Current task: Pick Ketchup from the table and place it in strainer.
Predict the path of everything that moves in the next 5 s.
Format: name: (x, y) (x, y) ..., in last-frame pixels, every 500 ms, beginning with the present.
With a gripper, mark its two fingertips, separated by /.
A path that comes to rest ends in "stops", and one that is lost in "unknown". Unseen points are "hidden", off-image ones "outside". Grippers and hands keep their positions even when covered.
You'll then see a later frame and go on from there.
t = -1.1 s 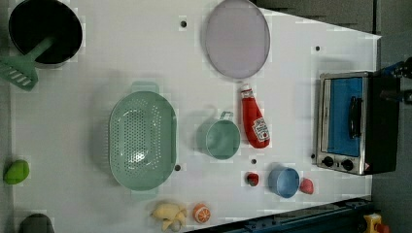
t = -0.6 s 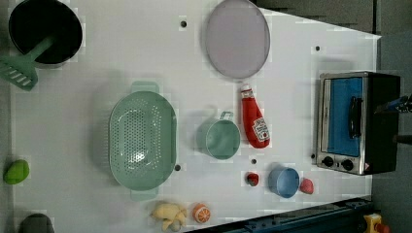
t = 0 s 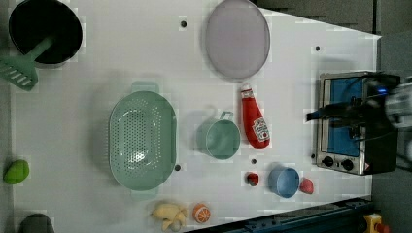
red ketchup bottle: (255, 119) (255, 119) (255, 119) (256, 120) (264, 117) (300, 111) (320, 106) (278, 112) (204, 132) (157, 140) (142, 141)
black two-finger gripper: (306, 116)/(319, 113) (279, 118)/(291, 119) (264, 121)/(274, 122) (243, 131)/(254, 130) (250, 131)/(258, 130) (284, 126)/(291, 126) (302, 123)/(310, 123) (258, 132)/(266, 133) (183, 153)/(193, 154) (141, 156)/(154, 157) (152, 140)/(172, 143)

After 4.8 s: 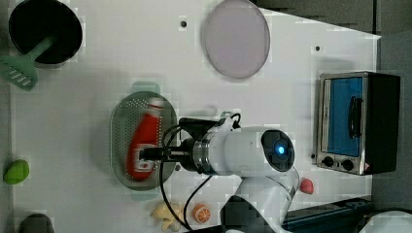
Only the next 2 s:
black two-finger gripper: (139, 154)/(155, 154) (176, 120)/(201, 127) (292, 78)/(318, 101) (374, 84)/(390, 120) (389, 98)/(405, 129)

